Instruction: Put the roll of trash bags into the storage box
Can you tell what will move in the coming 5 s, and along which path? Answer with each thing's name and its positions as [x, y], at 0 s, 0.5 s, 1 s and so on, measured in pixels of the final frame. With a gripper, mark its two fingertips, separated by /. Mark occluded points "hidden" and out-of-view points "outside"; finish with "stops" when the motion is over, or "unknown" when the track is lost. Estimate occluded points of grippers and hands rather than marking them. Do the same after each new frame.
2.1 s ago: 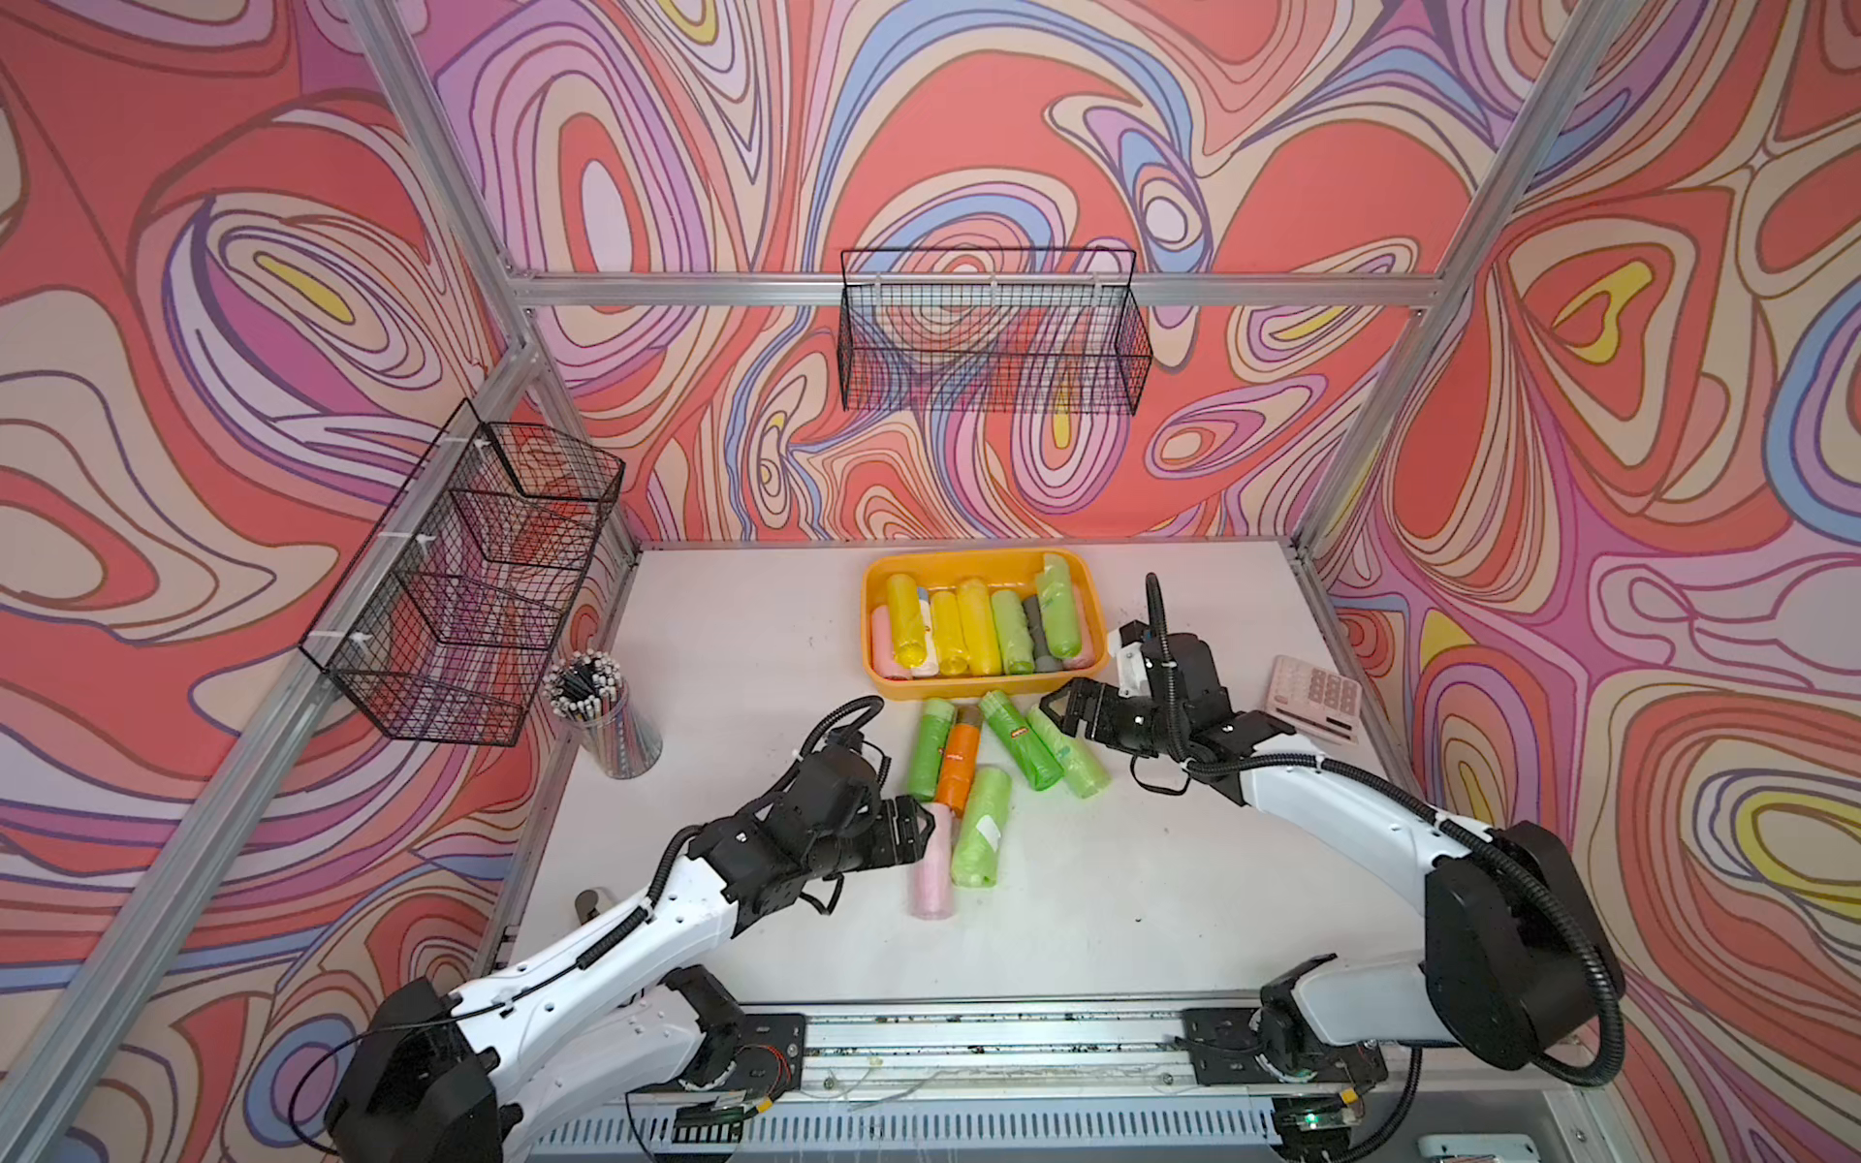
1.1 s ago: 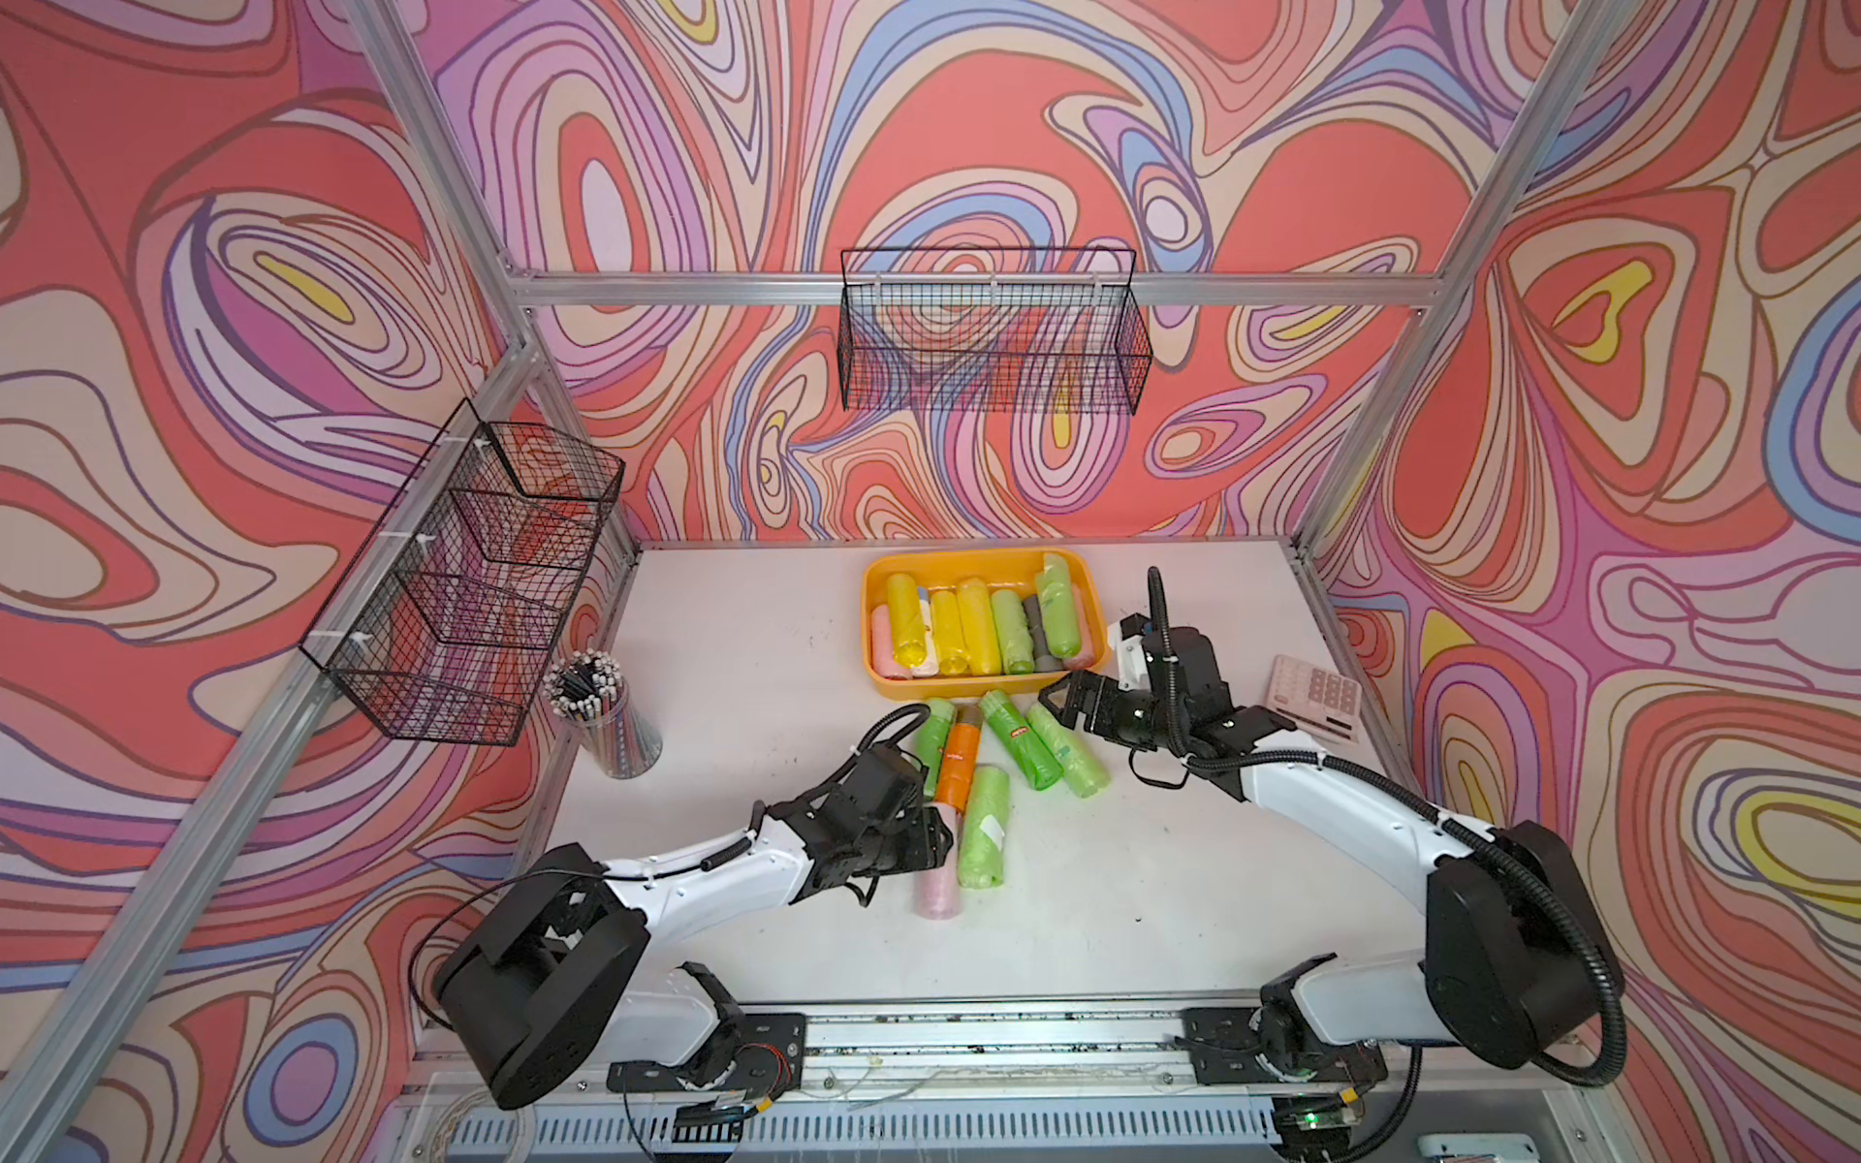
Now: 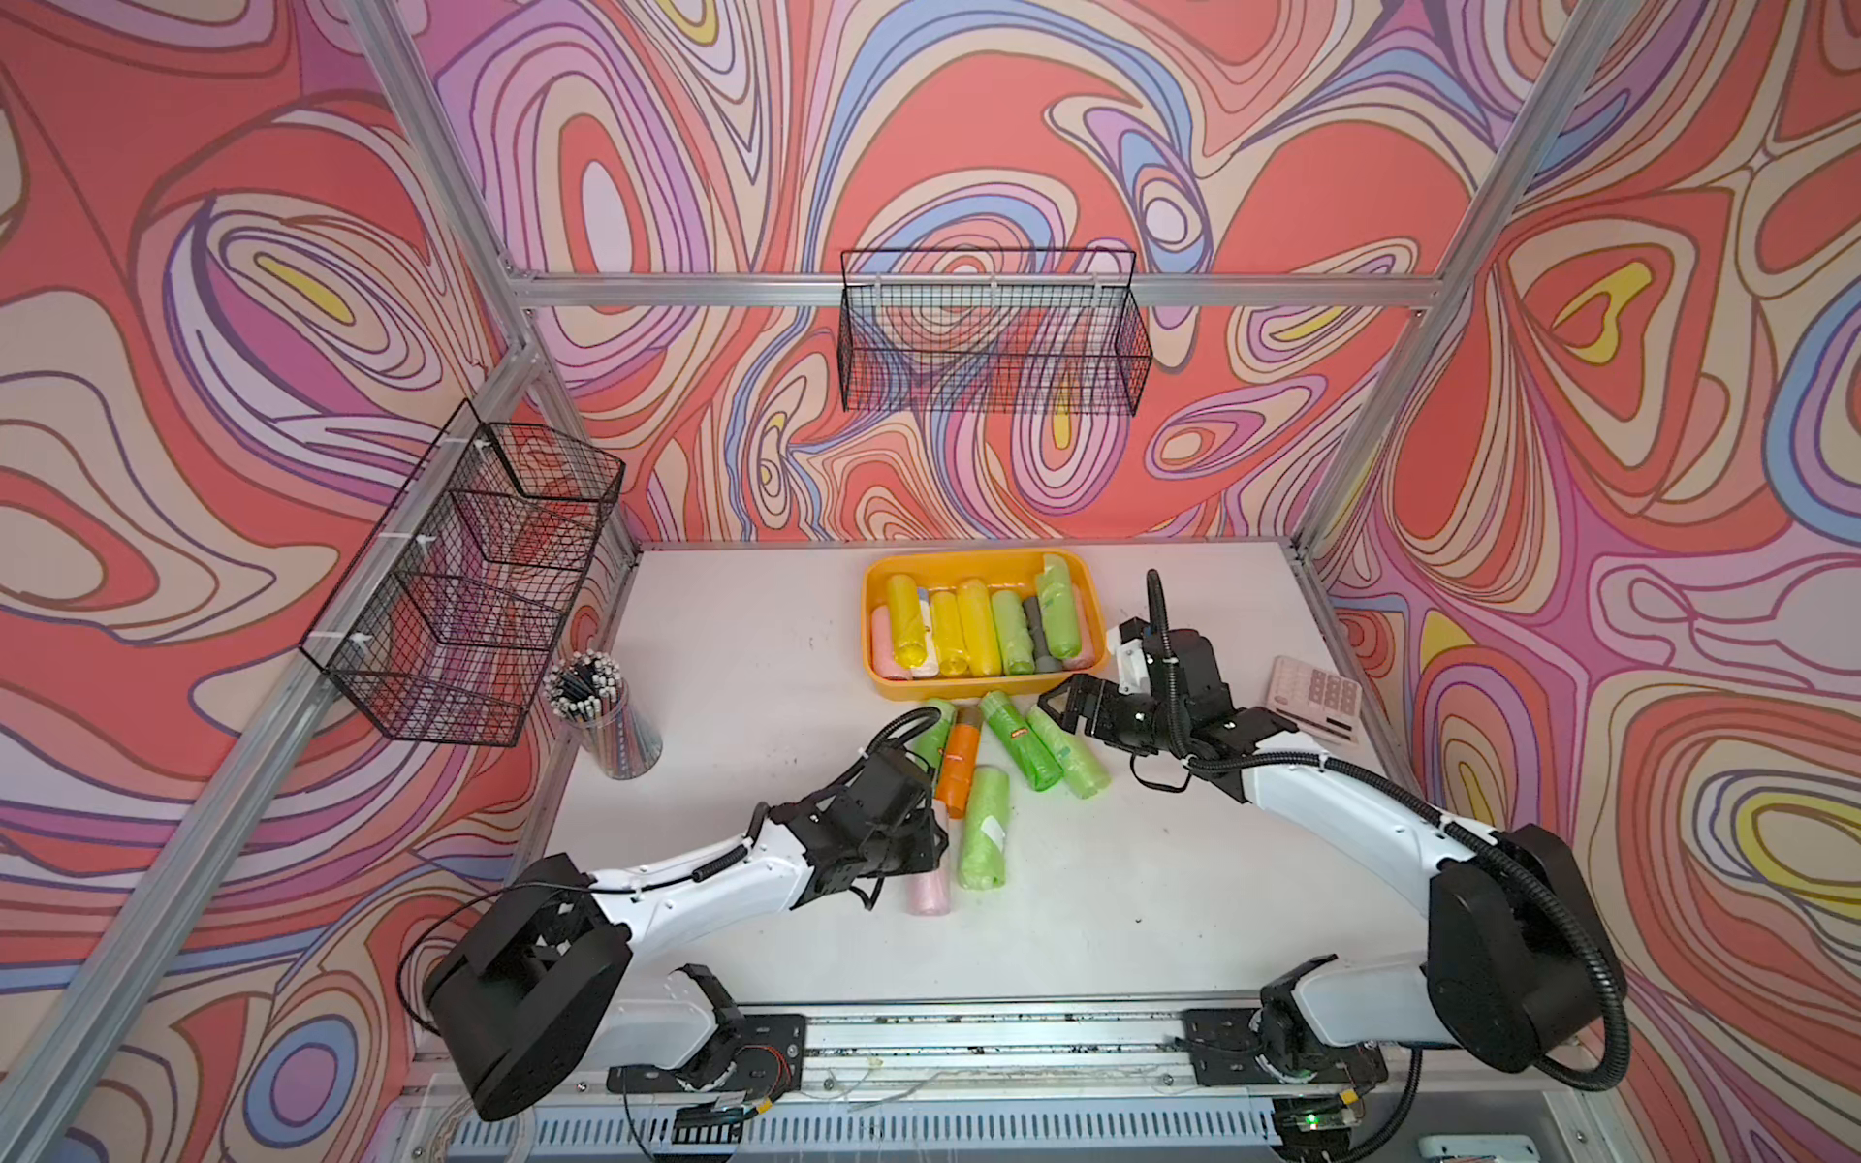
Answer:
pink trash bag roll: [928, 858] [930, 829] [957, 770] [966, 739] [968, 695] [987, 658] [1008, 640] [1028, 625] stops
left gripper: [948, 834]/[919, 861] [948, 811]/[919, 834] [977, 756]/[945, 773] [989, 727]/[952, 739] [989, 684]/[951, 695] [1010, 647]/[972, 658] [1029, 628]/[992, 641] [1046, 613]/[1011, 628] [1050, 606]/[1015, 620] [1052, 597]/[1024, 616] [1056, 576]/[1056, 615]
right gripper: [1038, 695]/[1058, 727] [1035, 692]/[1058, 727] [1038, 695]/[1058, 730] [1050, 695]/[1071, 732] [1064, 695]/[1085, 737] stops

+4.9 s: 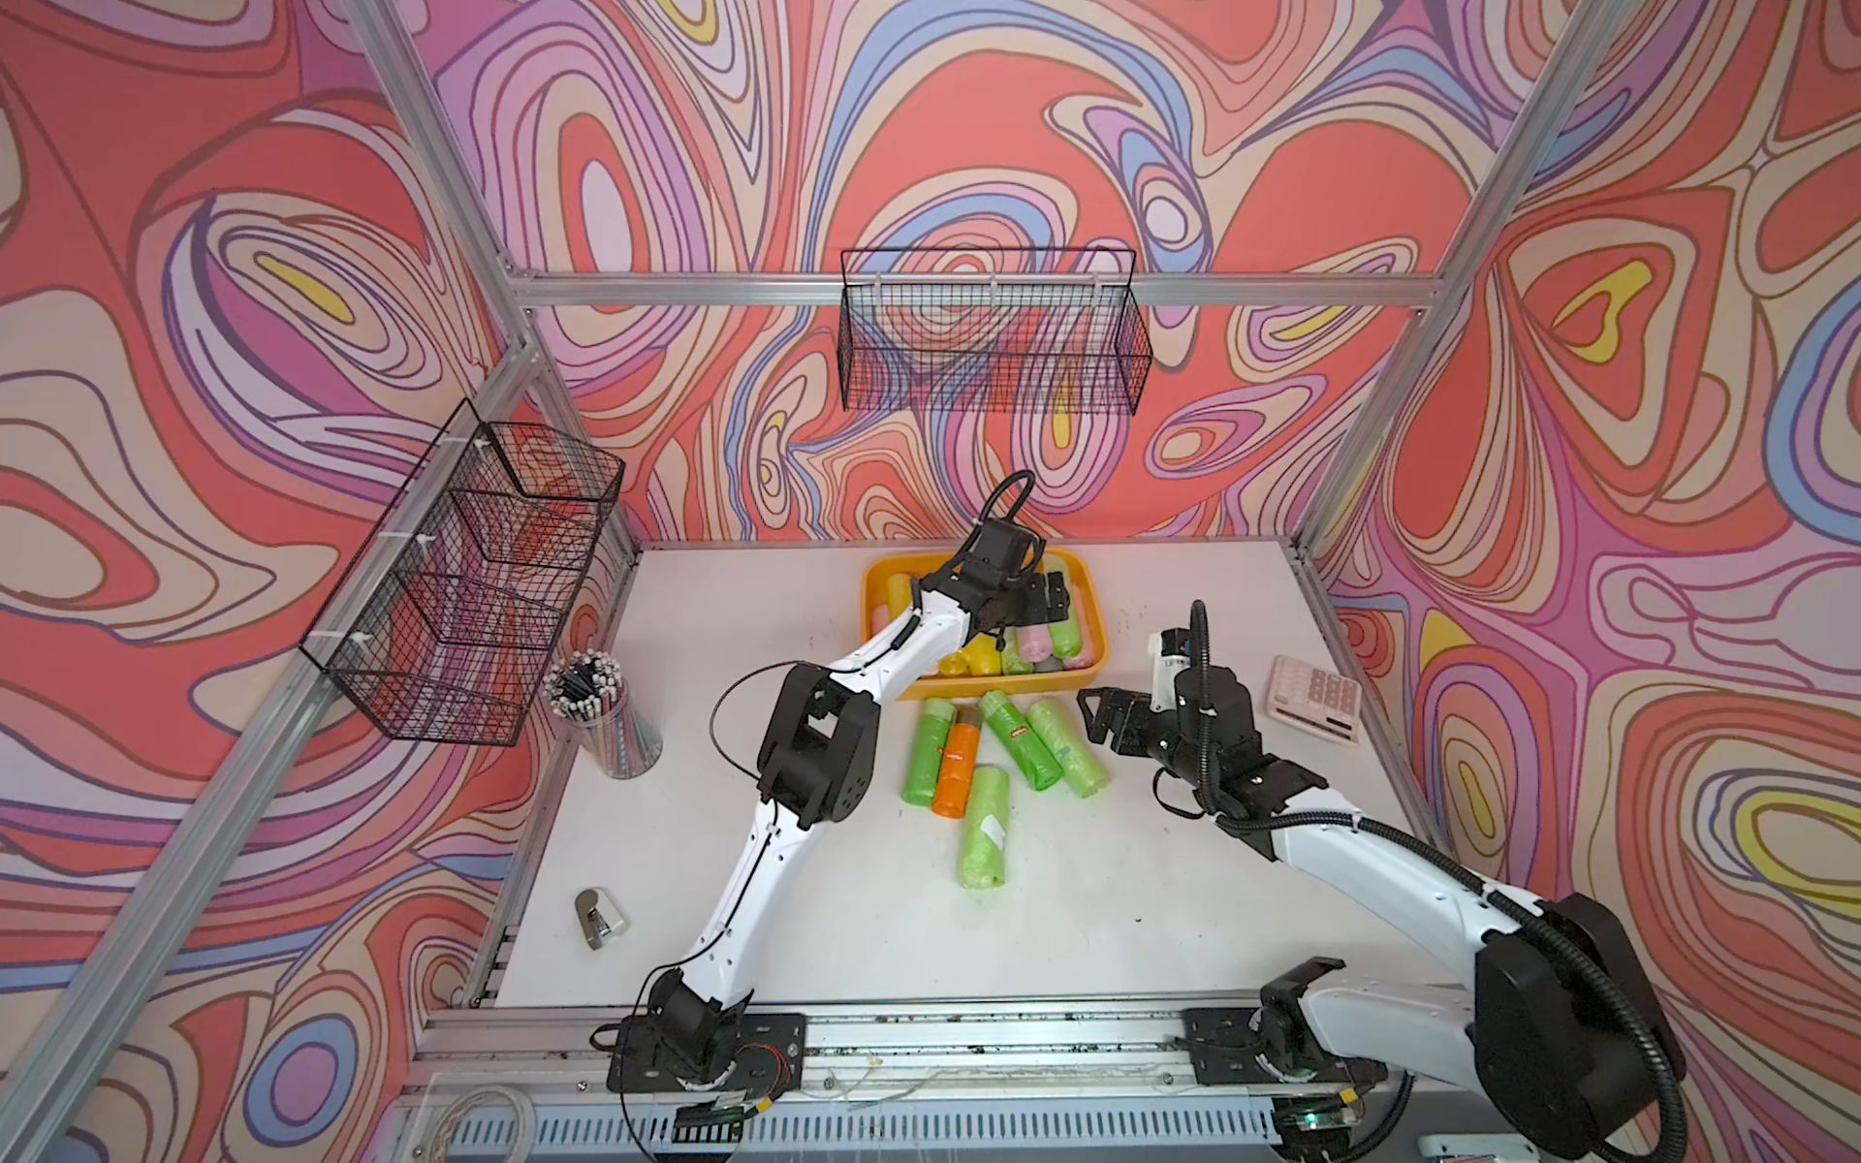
left gripper: [1058, 579]/[1058, 616] [1047, 564]/[1047, 608] [1001, 613]/[1001, 661] [950, 671]/[945, 723] [925, 720]/[919, 773] [923, 737]/[917, 789] [924, 745]/[919, 798] [926, 747]/[921, 800] [930, 747]/[924, 800] [938, 746]/[931, 798] [949, 743]/[939, 793]
right gripper: [1076, 695]/[1093, 739] [1073, 695]/[1090, 739] [1073, 692]/[1090, 736] [1071, 704]/[1088, 745] [1068, 723]/[1083, 759] [1064, 733]/[1076, 769] [1059, 740]/[1069, 777] [1057, 743]/[1071, 779] [1057, 747]/[1080, 773] [1059, 750]/[1092, 764] [1061, 750]/[1095, 762]

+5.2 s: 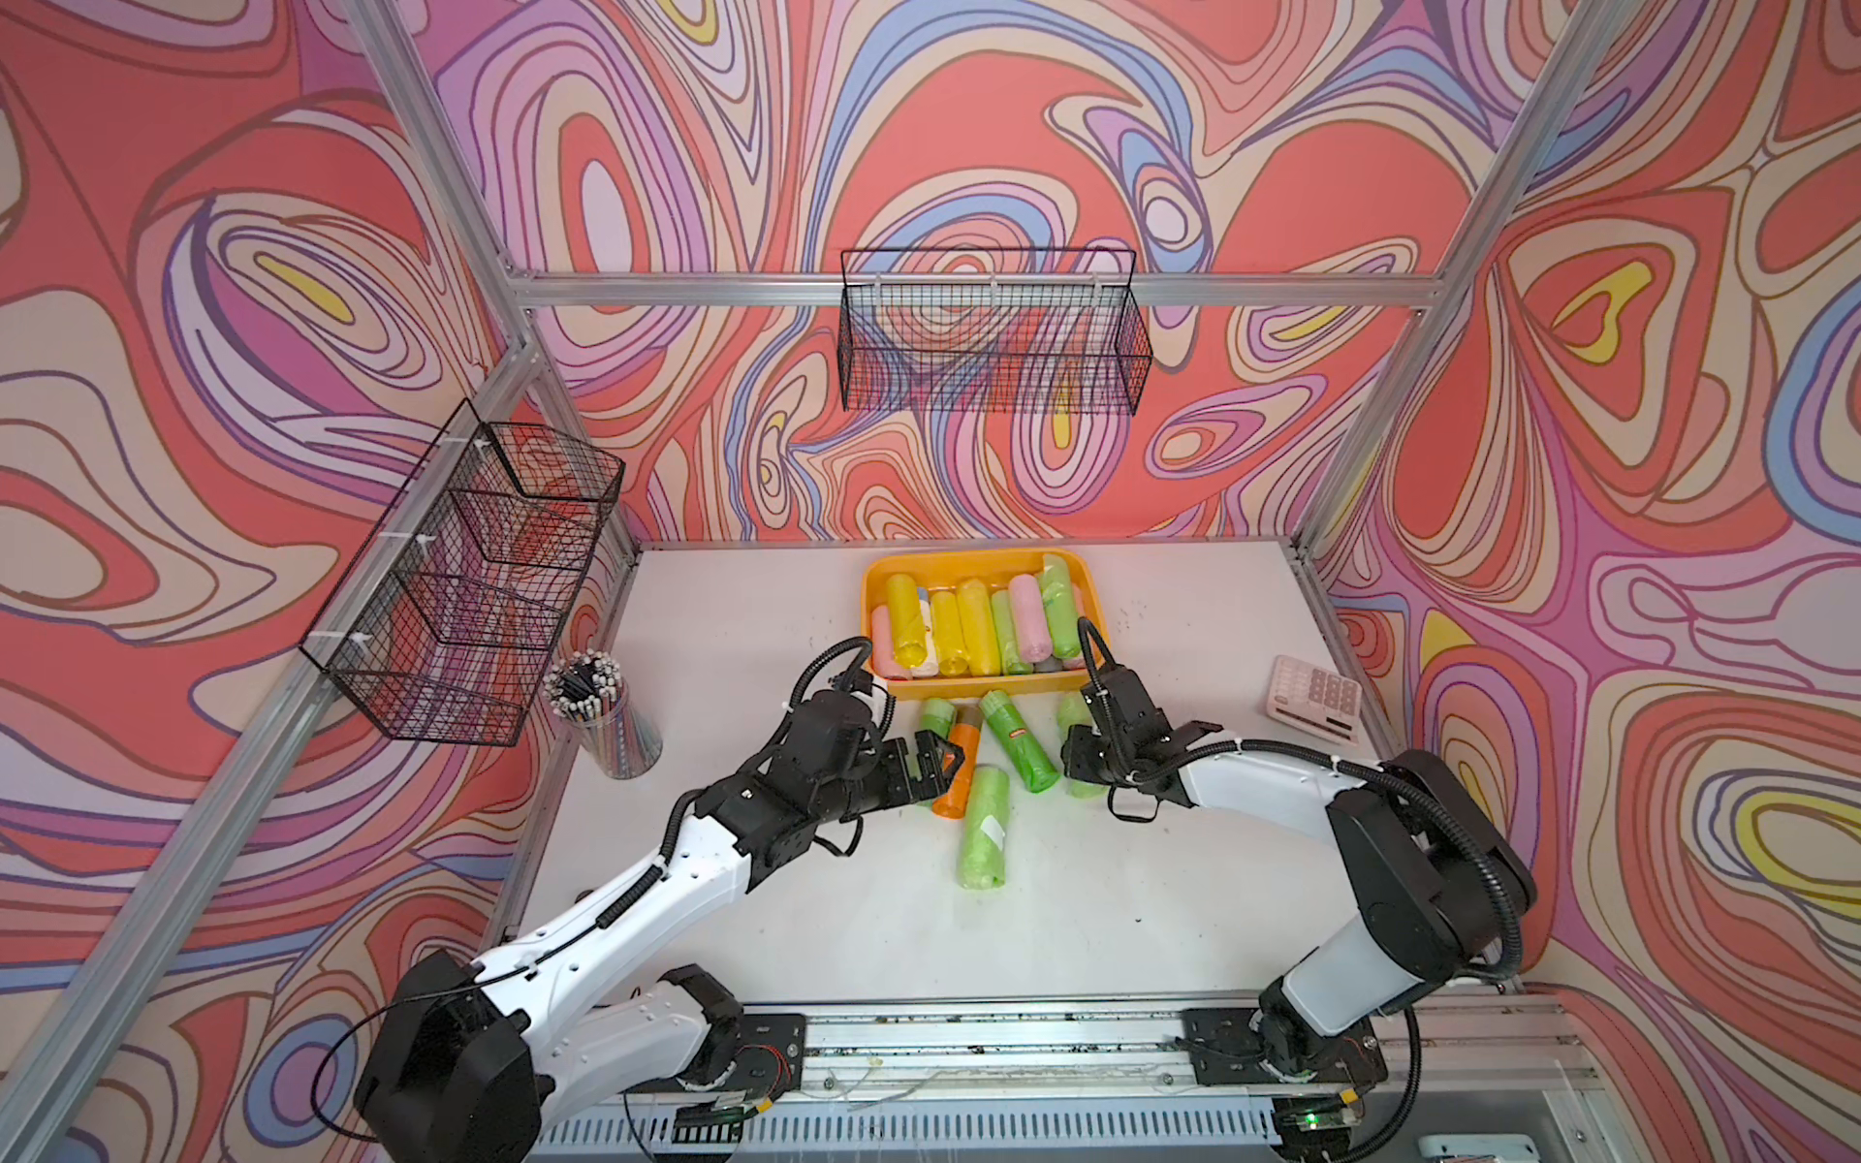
light green trash bag roll: [1079, 744] [1085, 736] [1090, 727] [1085, 707] [1073, 677] [1035, 628] [1011, 622] [995, 613] stops
right gripper: [1061, 750]/[1096, 762] [1067, 741]/[1102, 753] [1070, 736]/[1105, 747] [1064, 715]/[1102, 727] [1053, 686]/[1090, 698] [1018, 643]/[1056, 648] [993, 630]/[1031, 635] [974, 619]/[1012, 625] [971, 622]/[1009, 628] [971, 622]/[1009, 628] [977, 608]/[1004, 631]

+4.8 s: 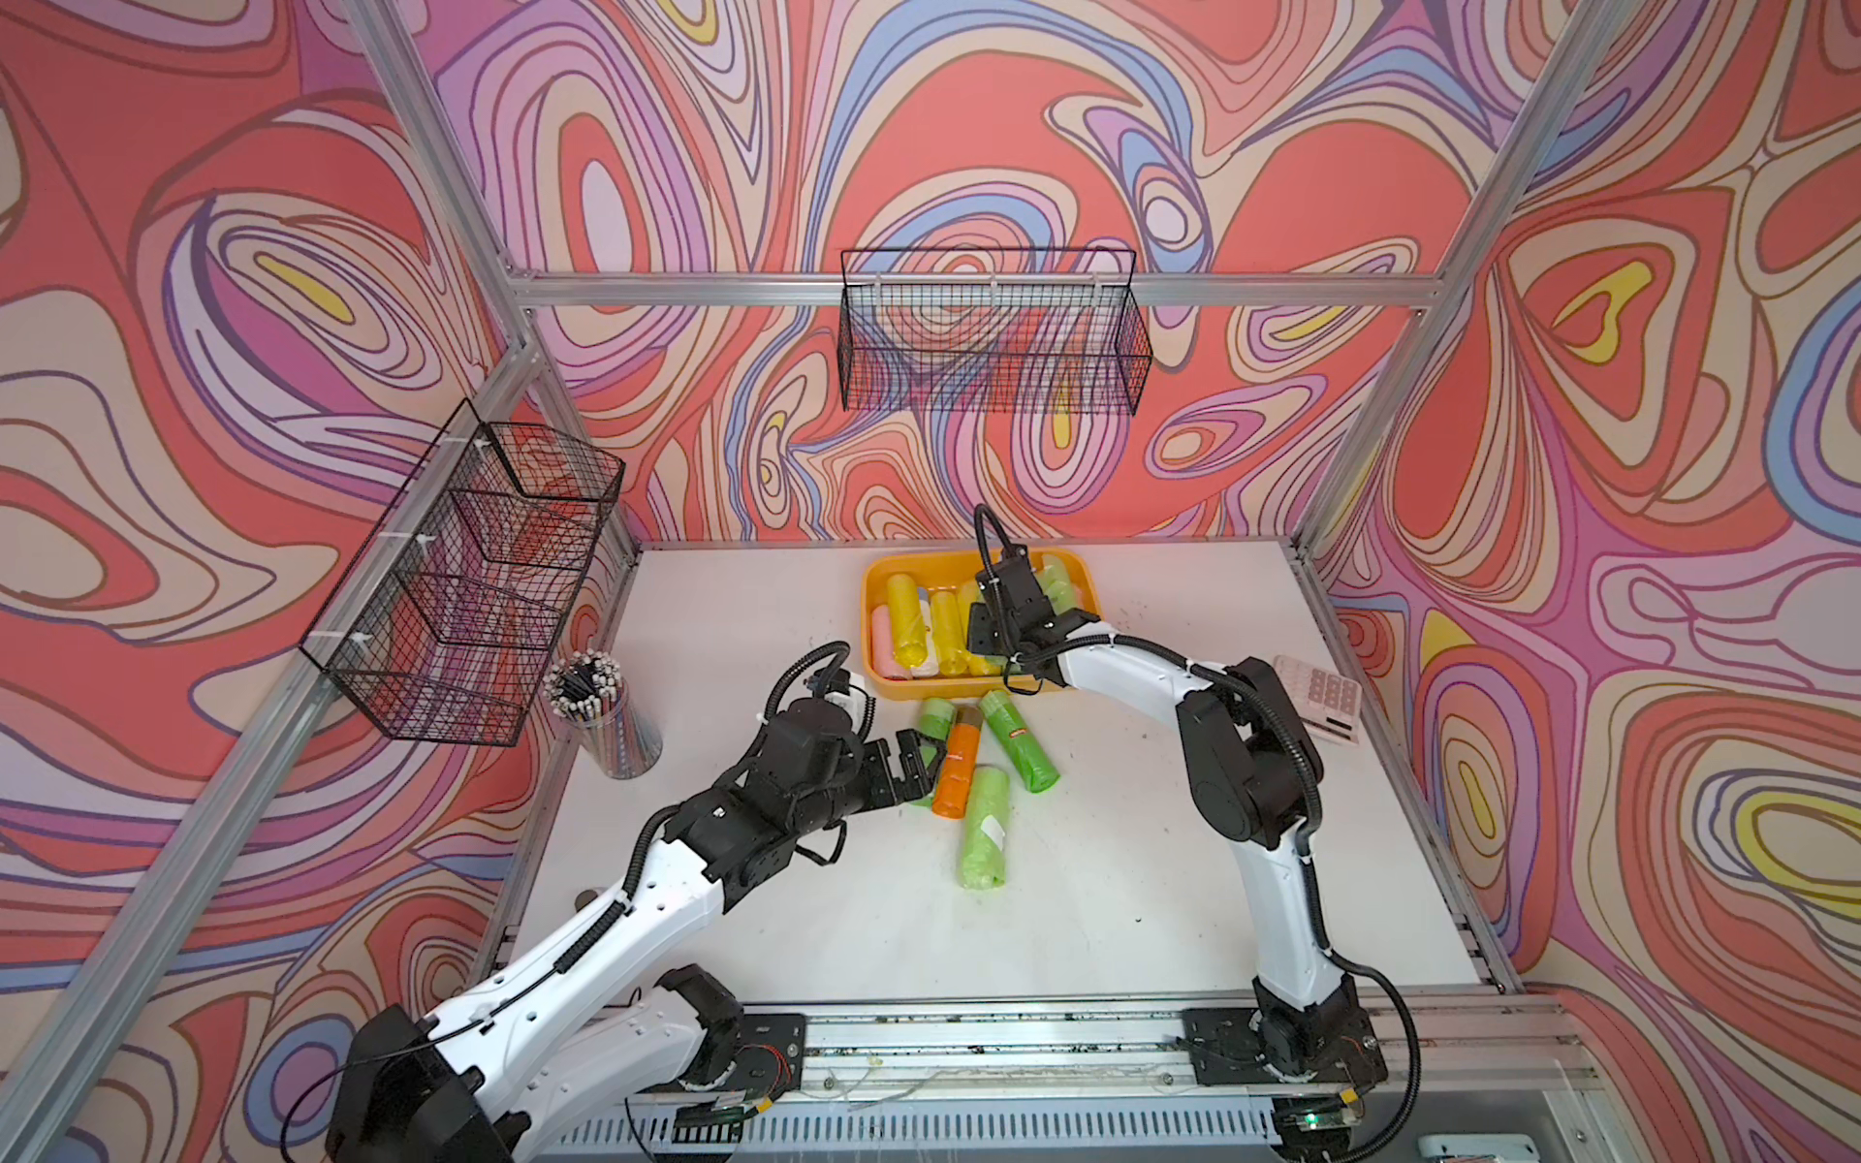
left gripper: [939, 739]/[928, 791] [935, 743]/[926, 795] [935, 744]/[926, 797] [958, 757]/[947, 808] [986, 783]/[977, 834] [1003, 807]/[992, 859] [1009, 814]/[995, 864] stops
right gripper: [968, 619]/[1006, 634] [991, 592]/[1002, 626] [1025, 623]/[1028, 664] [1056, 680]/[1062, 723] [1075, 717]/[1090, 763] [1076, 745]/[1101, 794] [1080, 754]/[1106, 804] stops

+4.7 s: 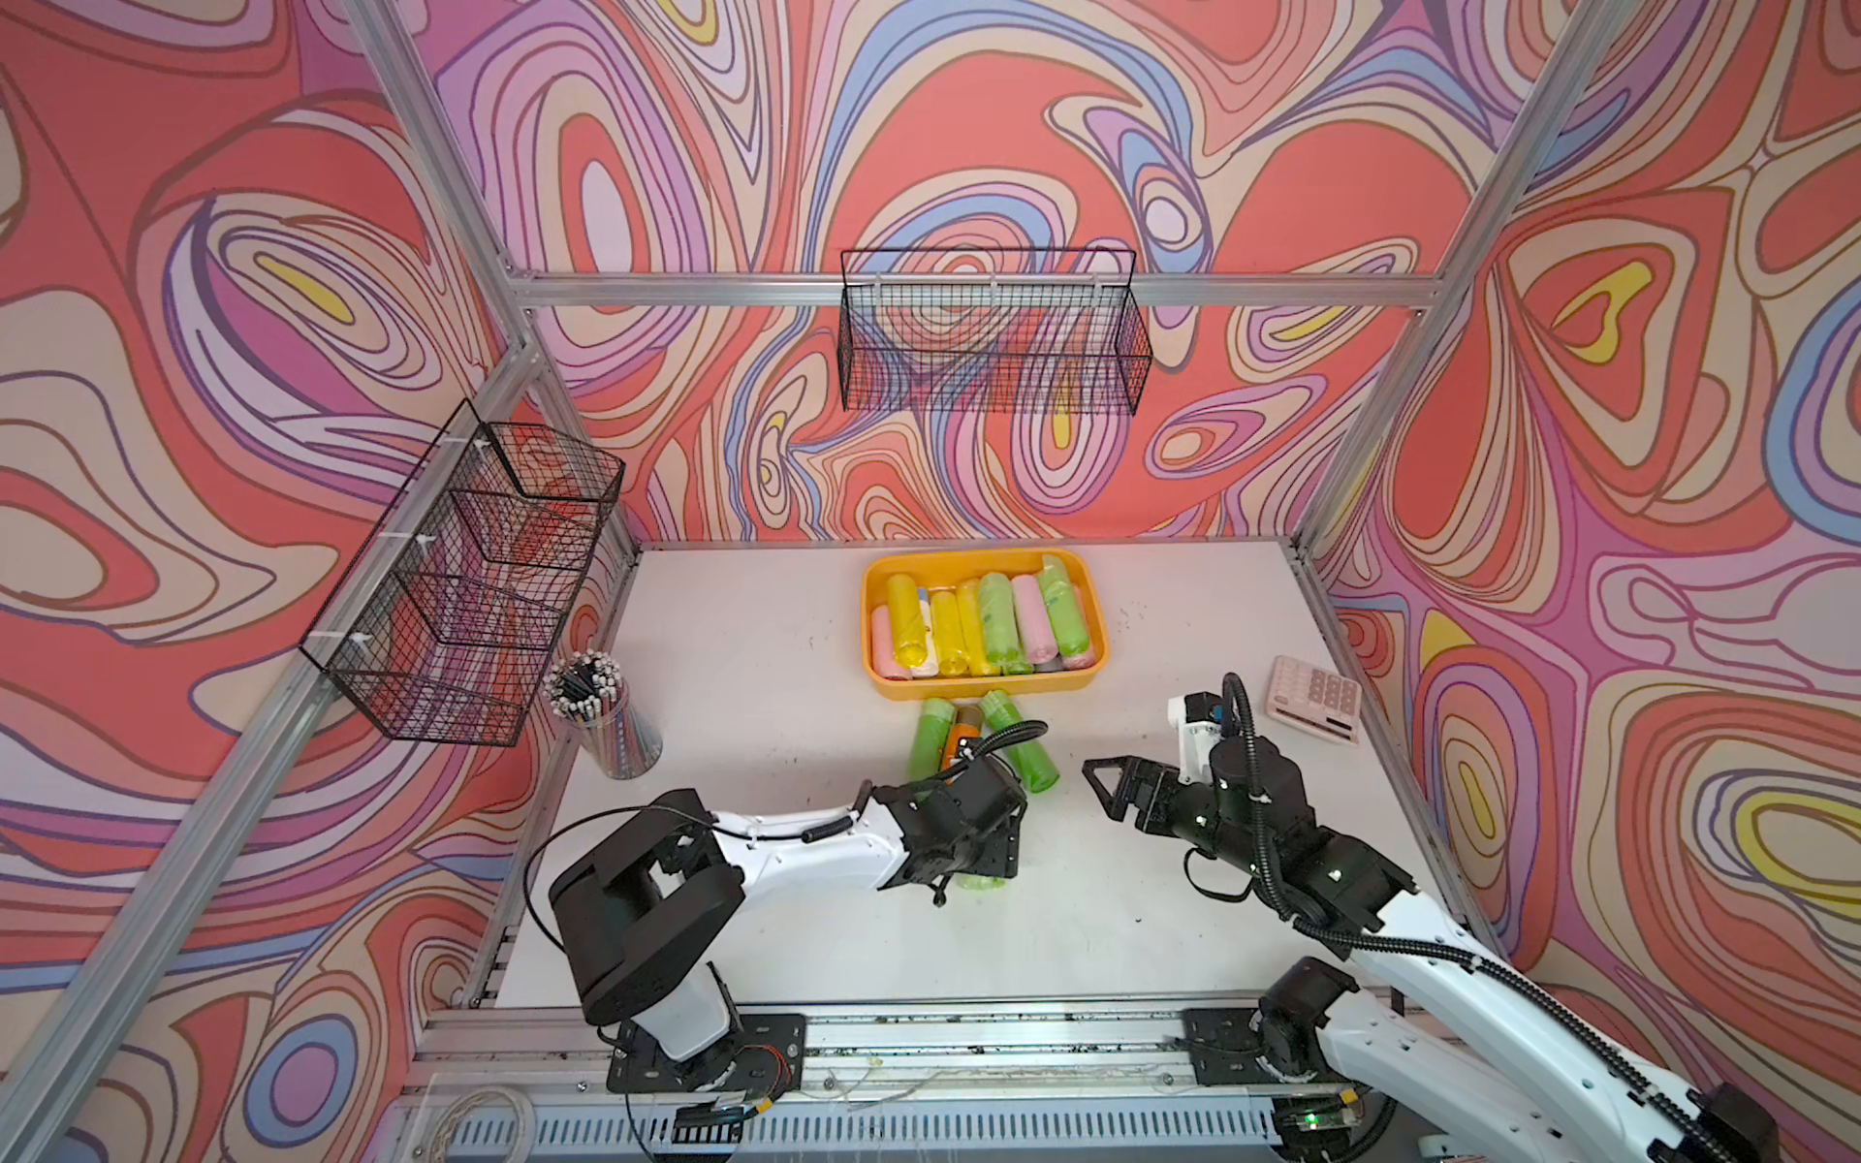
light green trash bag roll with white label: [983, 826] [985, 826] [988, 826] [989, 826] [989, 831] [989, 823] [984, 801] [980, 768] [971, 703] [971, 648] [968, 622]
left gripper: [1021, 829]/[997, 872] [1015, 825]/[986, 862] [1012, 823]/[975, 853] [1012, 823]/[974, 852] [1012, 828]/[974, 855] [1009, 823]/[971, 847] [1004, 803]/[967, 828] [1000, 776]/[963, 797] [995, 706]/[954, 722] [997, 651]/[954, 666] [992, 622]/[948, 637]
right gripper: [1085, 765]/[1111, 814] [1083, 765]/[1111, 814] [1082, 765]/[1111, 814] [1082, 765]/[1111, 814] [1079, 765]/[1108, 814] [1073, 762]/[1102, 811] [1063, 756]/[1092, 804] [1053, 747]/[1082, 794] [1045, 730]/[1068, 778] [1041, 707]/[1061, 756] [1038, 698]/[1061, 747]

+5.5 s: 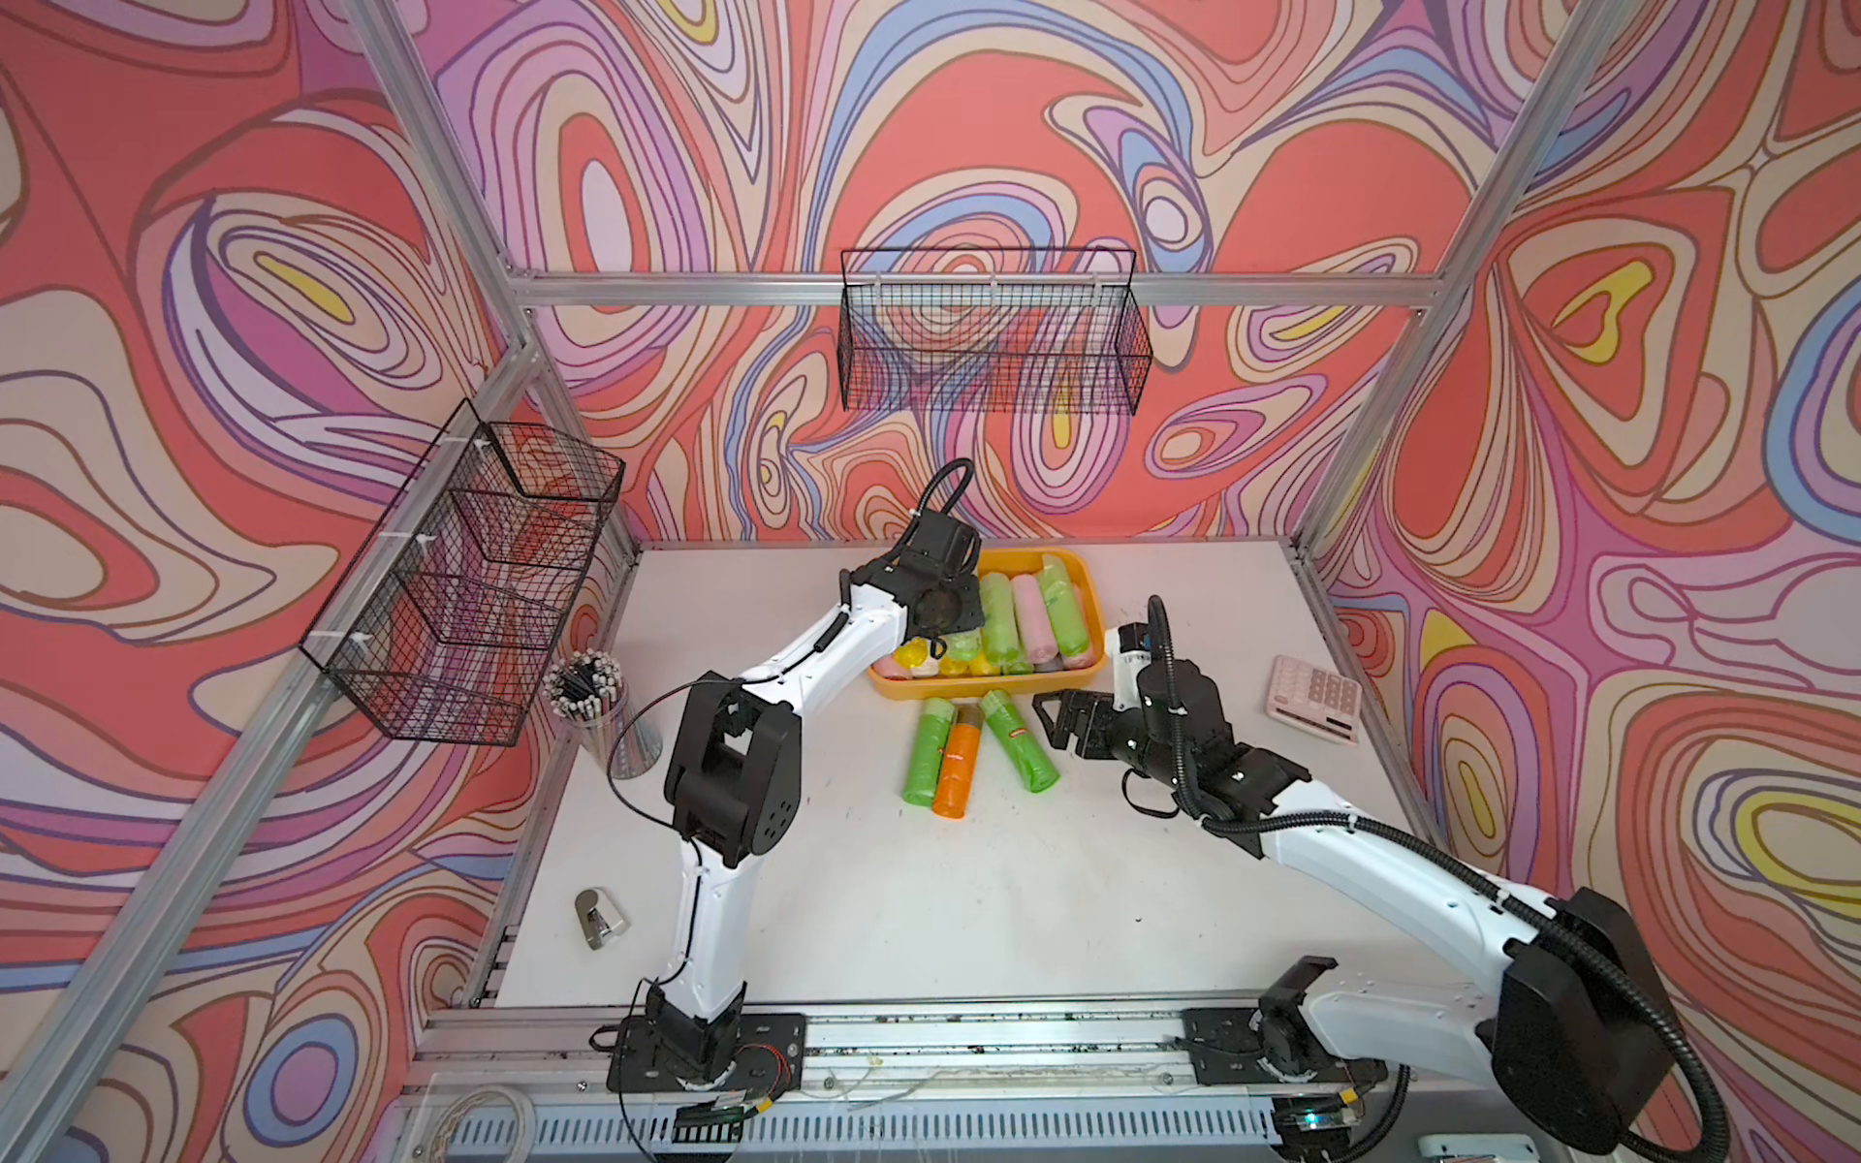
left gripper: [980, 602]/[939, 616] [985, 605]/[942, 619] [986, 605]/[942, 619] [986, 603]/[949, 622] [993, 591]/[983, 628] [999, 583]/[996, 627] [949, 632]/[949, 681] [906, 696]/[906, 746] [895, 746]/[894, 798] [903, 763]/[900, 811] [913, 765]/[907, 811]

